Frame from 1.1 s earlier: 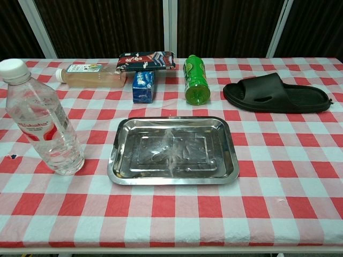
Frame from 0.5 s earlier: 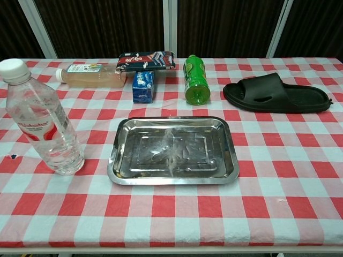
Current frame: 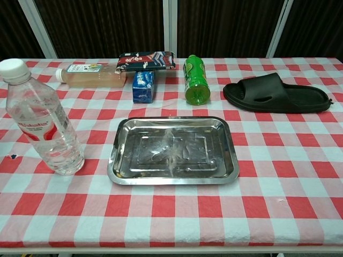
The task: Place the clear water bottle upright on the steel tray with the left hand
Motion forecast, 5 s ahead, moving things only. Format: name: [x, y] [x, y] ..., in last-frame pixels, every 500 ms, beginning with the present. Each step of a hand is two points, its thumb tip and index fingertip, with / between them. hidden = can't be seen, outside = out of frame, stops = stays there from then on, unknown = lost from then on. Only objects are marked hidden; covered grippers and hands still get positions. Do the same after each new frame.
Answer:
clear water bottle with red label: [44, 122] [44, 122] [44, 122] [48, 120] [49, 65] [51, 46] [67, 3] [73, 8] [68, 9] [60, 5] [110, 45]
left robot hand: outside [15, 138]/[18, 87] [35, 140]/[43, 82] [50, 125]/[55, 89] [54, 63]/[55, 30] [58, 40]/[59, 9] outside outside outside outside [130, 51]/[130, 21]

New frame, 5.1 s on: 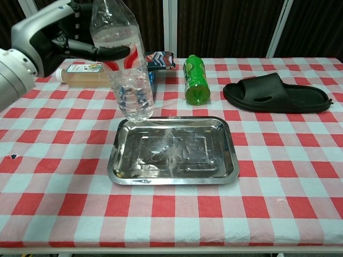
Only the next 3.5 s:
clear water bottle with red label: [123, 55] [135, 80] [138, 94] [138, 113] [139, 118] [144, 115] stops
left robot hand: [130, 51]/[130, 21] [144, 81]/[144, 49] [147, 96]/[147, 63] [148, 116]/[148, 81] [146, 125]/[145, 78] [142, 89]/[140, 37] [136, 41]/[138, 3] outside

